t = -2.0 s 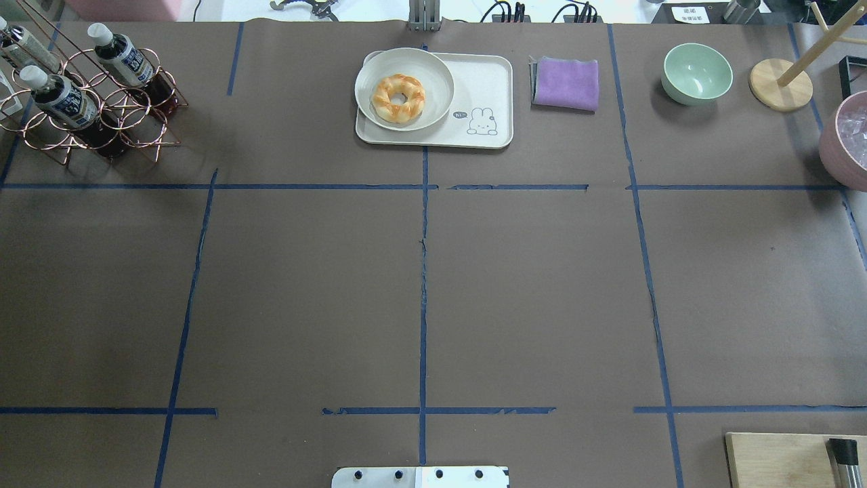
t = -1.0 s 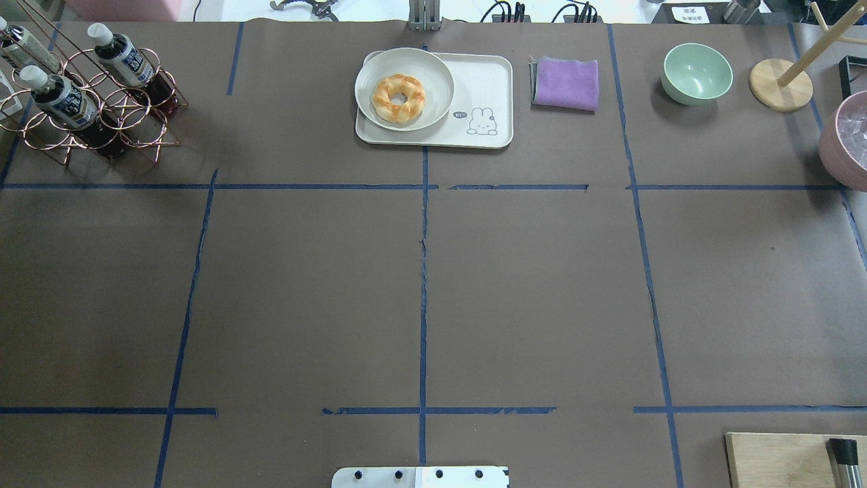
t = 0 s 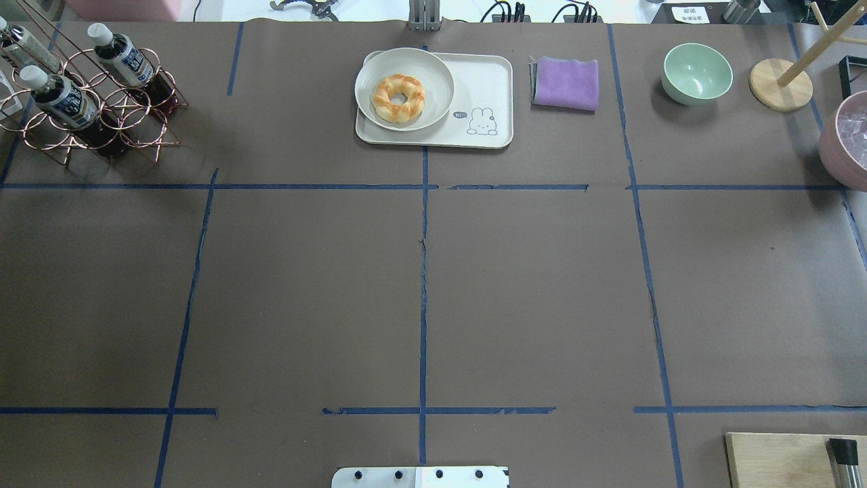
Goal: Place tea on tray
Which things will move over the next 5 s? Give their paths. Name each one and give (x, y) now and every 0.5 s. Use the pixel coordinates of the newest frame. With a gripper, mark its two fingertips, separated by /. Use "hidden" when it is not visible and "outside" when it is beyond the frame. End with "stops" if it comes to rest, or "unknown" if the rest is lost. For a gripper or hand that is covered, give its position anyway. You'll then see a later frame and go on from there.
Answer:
robot's left gripper: outside outside outside outside outside/(40, 107) (8, 77)/(64, 82) (11, 71)/(67, 76) (11, 73)/(67, 77) (13, 79)/(65, 83) stops

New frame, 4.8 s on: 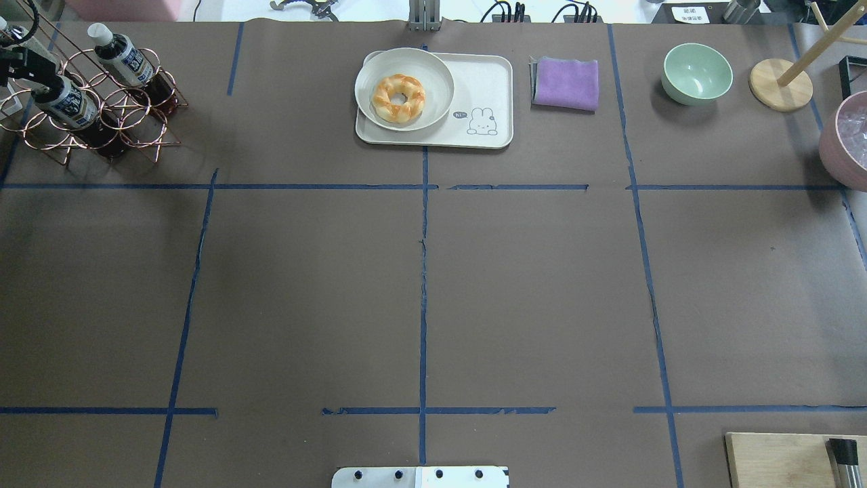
dark tea bottle with white cap: (77, 114) (77, 114) (77, 114) (77, 114) (76, 112) (73, 107) (61, 92) (48, 79) (40, 72) (41, 78) (117, 115)
robot's left gripper: (15, 82)/(65, 86) (21, 79)/(67, 82) (28, 80)/(64, 82) (33, 80)/(62, 82) (35, 80)/(60, 82) (32, 71)/(52, 72) (12, 49)/(35, 49) outside/(13, 34) outside outside (55, 64)/(80, 62)

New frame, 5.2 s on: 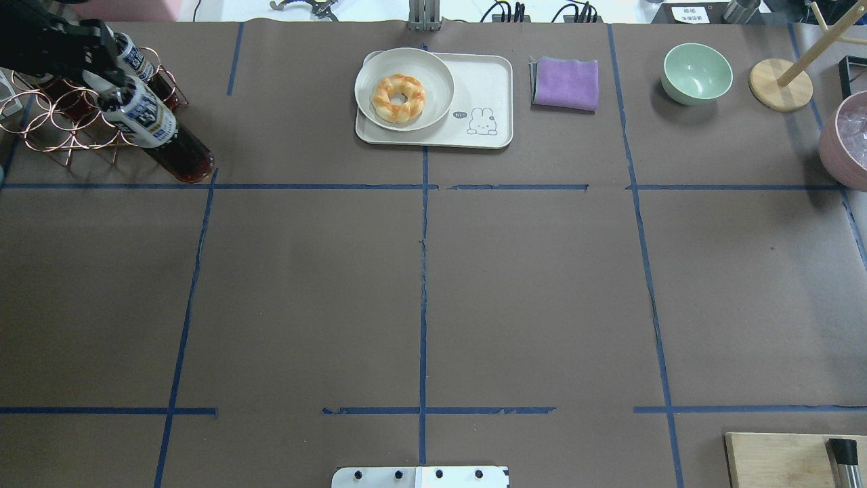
dark tea bottle with white cap: (154, 131) (273, 167) (379, 196) (412, 225) (421, 233) (428, 236) stops
robot's left gripper: (109, 87)/(134, 85) (234, 135)/(259, 134) (363, 161)/(387, 159) (402, 192)/(425, 192) (411, 201)/(434, 201) (393, 196)/(442, 196) (382, 191)/(445, 191) (328, 189)/(395, 187) (191, 183)/(262, 192) (65, 193)/(142, 209) outside/(21, 213)
robot's right gripper: outside outside outside outside outside outside outside outside (842, 96)/outside (720, 117)/(779, 133) (598, 146)/(661, 162)

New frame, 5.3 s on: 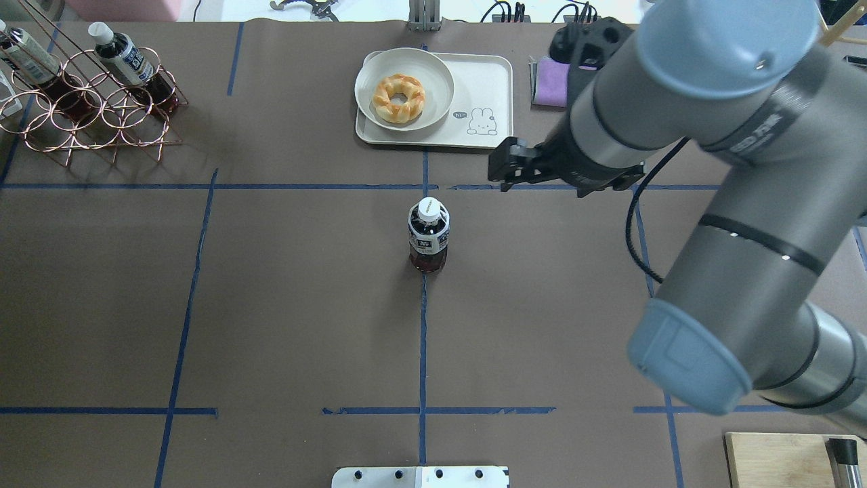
dark tea bottle with white cap: (428, 236) (428, 236) (428, 236) (428, 236) (428, 236) (428, 236) (429, 236) (432, 237) (438, 204) (449, 102) (465, 57)
robot's right gripper: (510, 181)/(579, 187) (405, 204)/(473, 206) (369, 193)/(434, 192) (382, 188)/(445, 183) (397, 195)/(457, 189) (412, 203)/(447, 200) (416, 208)/(441, 206) (420, 210)/(442, 208) (429, 182)/(452, 181) (440, 77)/(462, 76) (459, 5)/(480, 6)

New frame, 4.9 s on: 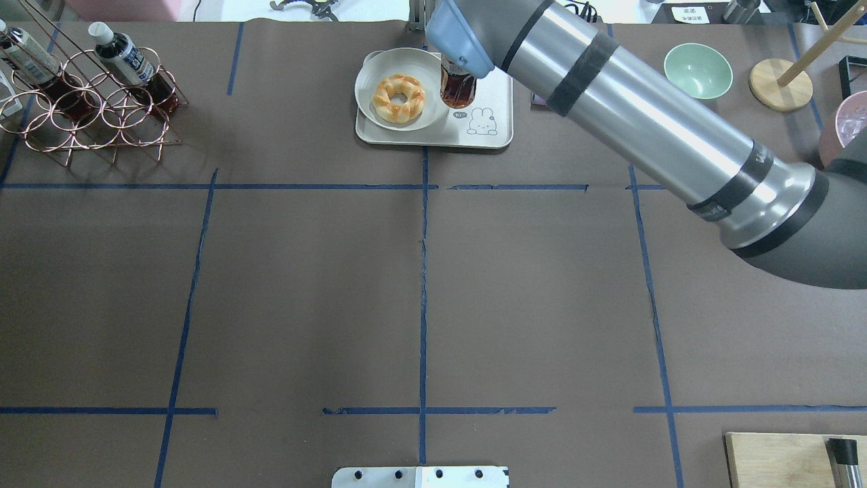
dark tea bottle with white cap: (461, 60) (482, 48) (486, 54) (484, 60) (482, 65) stops
robot's right gripper: (452, 15)/(473, 15) outside (483, 7)/(503, 8) (480, 21)/(498, 21) (480, 24)/(498, 24) (466, 21)/(511, 21) (453, 11)/(506, 12) (491, 38)/(551, 40) (632, 107)/(691, 98) (783, 145)/(836, 129) outside

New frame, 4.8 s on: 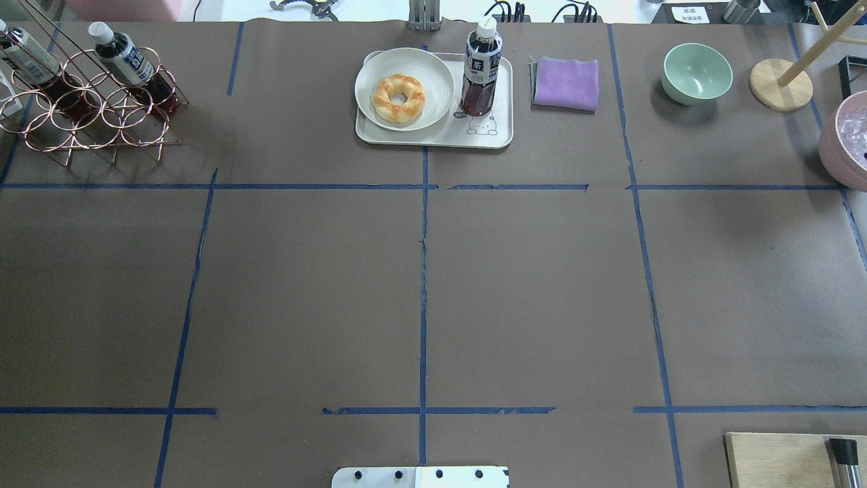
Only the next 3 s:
robot's right gripper: (865, 160)/outside outside outside outside outside outside outside

